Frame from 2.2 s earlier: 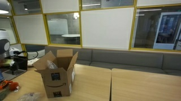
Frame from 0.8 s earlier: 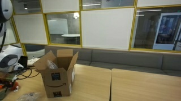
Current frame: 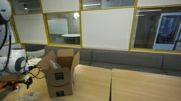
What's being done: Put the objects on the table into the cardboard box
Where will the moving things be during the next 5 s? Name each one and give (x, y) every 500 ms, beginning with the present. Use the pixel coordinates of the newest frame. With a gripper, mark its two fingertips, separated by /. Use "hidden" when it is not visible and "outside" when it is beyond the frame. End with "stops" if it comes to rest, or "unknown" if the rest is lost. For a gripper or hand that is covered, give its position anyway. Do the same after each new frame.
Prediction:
gripper: (28, 88)/(15, 89) (26, 87)/(11, 90) (31, 91)/(18, 96) (36, 90)/(25, 96) (40, 90)/(29, 96) (40, 89)/(30, 96) (38, 90)/(27, 97) (31, 94)/(18, 100) (32, 95)/outside (33, 95)/outside (34, 97)/outside

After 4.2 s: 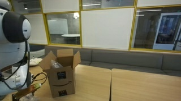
cardboard box: (62, 73) (62, 73) (62, 73) (62, 73) (62, 73) (67, 72) (71, 72) stops
crumpled clear plastic bag: (29, 98) (30, 99) (31, 99) (32, 99) (33, 98) (39, 90) (44, 74) (54, 60) (64, 52) (70, 60) (68, 65)
clear plastic air pillow: (57, 66) (57, 66) (57, 66) (57, 66) (58, 66) (63, 66) (66, 65) (66, 65) (65, 66) (64, 66) hidden
gripper: (32, 95)/outside (33, 96)/outside (34, 98)/outside (33, 100)/outside (33, 99)/(30, 100) (41, 90)/(39, 91) (45, 74)/(44, 75) (54, 59)/(53, 60) (65, 54)/(64, 54) (70, 61)/(69, 61) (69, 68)/(68, 69)

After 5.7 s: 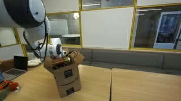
cardboard box: (65, 72) (58, 74) (53, 74) (50, 75) stops
crumpled clear plastic bag: hidden (51, 70) (48, 70) (44, 71) (45, 75) stops
gripper: (62, 72)/(61, 73) (54, 75)/(53, 75) (43, 75)/(42, 75) (48, 72)/(41, 72) (61, 62)/(51, 62) (73, 56)/(64, 57) (85, 61)/(75, 62) (83, 75)/(72, 75) (76, 87)/(66, 84) (67, 91)/(59, 84) (63, 91)/(57, 82)

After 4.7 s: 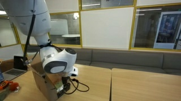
cardboard box: (50, 75) (50, 75) (50, 75) (48, 74) (44, 73) (40, 72) (36, 71) (34, 70) stops
crumpled clear plastic bag: (44, 75) (44, 75) (44, 75) (43, 74) (40, 73) hidden hidden hidden hidden hidden hidden
gripper: (64, 91)/(57, 83) (62, 90)/(57, 81) (62, 89)/(57, 81) (61, 89)/(57, 80) (57, 87)/(53, 78) (52, 83)/(47, 76) (47, 81)/(42, 74) (45, 78)/(40, 71) (51, 74)/(44, 69) (66, 68)/(58, 66) (79, 64)/(69, 64)

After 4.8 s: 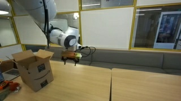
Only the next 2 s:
gripper: (75, 66)/(65, 65) (80, 63)/(69, 62) (82, 63)/(69, 62) (89, 63)/(76, 65) (89, 63)/(77, 65)

